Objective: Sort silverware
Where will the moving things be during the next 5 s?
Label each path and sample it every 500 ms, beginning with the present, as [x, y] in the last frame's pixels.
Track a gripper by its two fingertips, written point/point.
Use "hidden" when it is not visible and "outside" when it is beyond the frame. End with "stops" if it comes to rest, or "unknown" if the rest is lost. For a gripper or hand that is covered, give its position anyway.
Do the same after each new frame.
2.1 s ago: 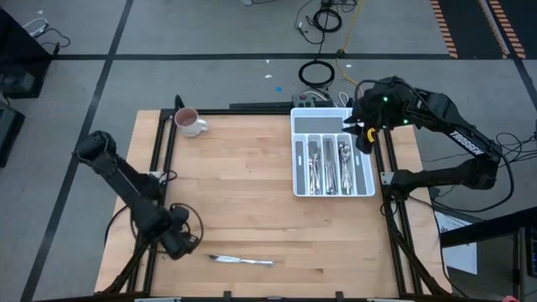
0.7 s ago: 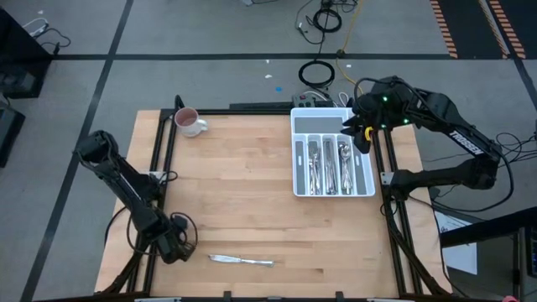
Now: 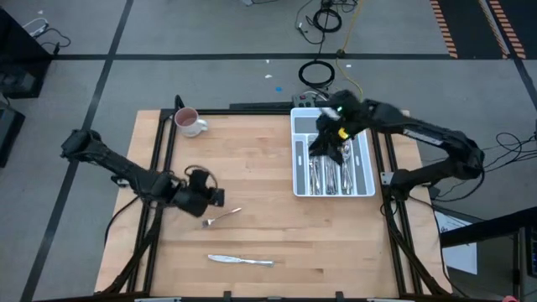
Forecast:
silver fork: [222, 217] [222, 217] [222, 217] [222, 217] [222, 217] [223, 215] hidden [255, 163] hidden [315, 169] [315, 169]
robot's left gripper: [223, 198]/[223, 198] [215, 216]/[217, 217] [209, 221]/[214, 228] [209, 215]/[215, 222] [212, 212]/[216, 220] [216, 216]/[216, 216] [232, 192]/[232, 192] [264, 151]/[264, 151] [295, 144]/[295, 144] [305, 159]/[305, 159] [309, 160]/[309, 160]
robot's right gripper: [310, 153]/[310, 148] [306, 188]/[303, 182] [304, 187]/[302, 180] [304, 187]/[302, 180] [303, 186]/[301, 180] [303, 185]/[301, 178] [304, 172]/[303, 165] [322, 164]/[322, 156] [331, 154]/[332, 146] stops

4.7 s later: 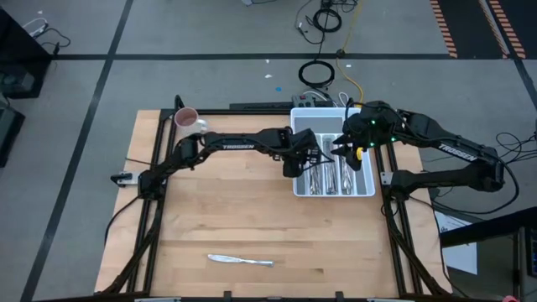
silver table knife: [241, 260] [241, 260] [241, 260] [241, 260] [241, 260] [241, 260] [241, 260] [242, 259] [242, 259] [249, 253] [266, 248]
robot's left gripper: [306, 159]/[306, 159] [310, 160]/[310, 160] [315, 162]/[314, 162] [284, 149]/[284, 151] [233, 210]/[233, 211] [218, 231]/[219, 233] [211, 222]/[212, 224] [209, 225]/[209, 227] [209, 224]/[210, 226] [211, 221]/[212, 222] [213, 217]/[214, 219]
robot's right gripper: [331, 152]/[333, 144] [331, 152]/[333, 144] [331, 152]/[333, 144] [332, 151]/[334, 143] [327, 152]/[328, 143] [293, 202]/[291, 192] [263, 253]/[260, 243] [246, 267]/[244, 256] [247, 264]/[246, 254] [261, 251]/[261, 250] [273, 249]/[273, 249]

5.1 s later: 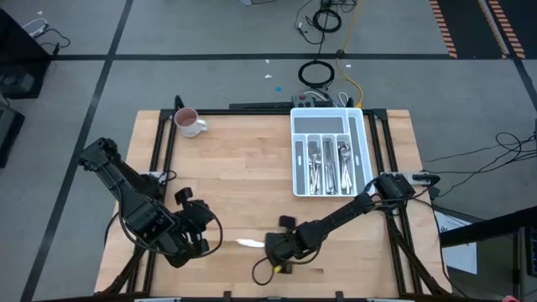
silver table knife: [269, 247] [291, 232] [289, 232] [288, 233] [288, 234] [291, 220] [301, 179] [316, 159] [327, 160] [331, 160] [331, 165]
robot's left gripper: [213, 217]/[214, 219] [216, 213]/[216, 215] [216, 213]/[216, 214] [216, 212]/[216, 214] [216, 212]/[216, 214] [215, 211]/[215, 213] [214, 209]/[215, 211] [216, 208]/[217, 210] [218, 203]/[219, 205] stops
robot's right gripper: [279, 249]/[279, 249] [305, 222]/[305, 222] [297, 233]/[296, 226] [296, 238]/[294, 230] [295, 234]/[295, 234] [295, 232]/[295, 232] [304, 185]/[304, 185] [320, 155]/[320, 155] [323, 165]/[323, 165] [329, 163]/[329, 163] [327, 167]/[331, 166]

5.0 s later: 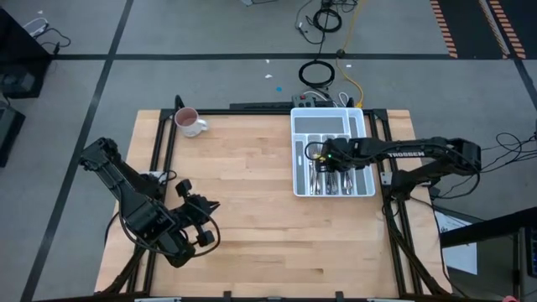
robot's left gripper: [219, 203]/[220, 205] [220, 185]/[221, 187] [191, 157]/[191, 158] [181, 161]/[181, 161] [188, 186]/[188, 186] [202, 186]/[202, 187] [203, 182]/[203, 183] [198, 210]/[197, 211] [190, 225]/[189, 225] stops
robot's right gripper: [327, 167]/[331, 166] [323, 170]/[326, 167] [405, 169]/[400, 163] [400, 192]/[394, 186] [375, 207]/[370, 201] [361, 213]/[357, 208] [355, 216]/[351, 210] [347, 214]/[344, 208] stops

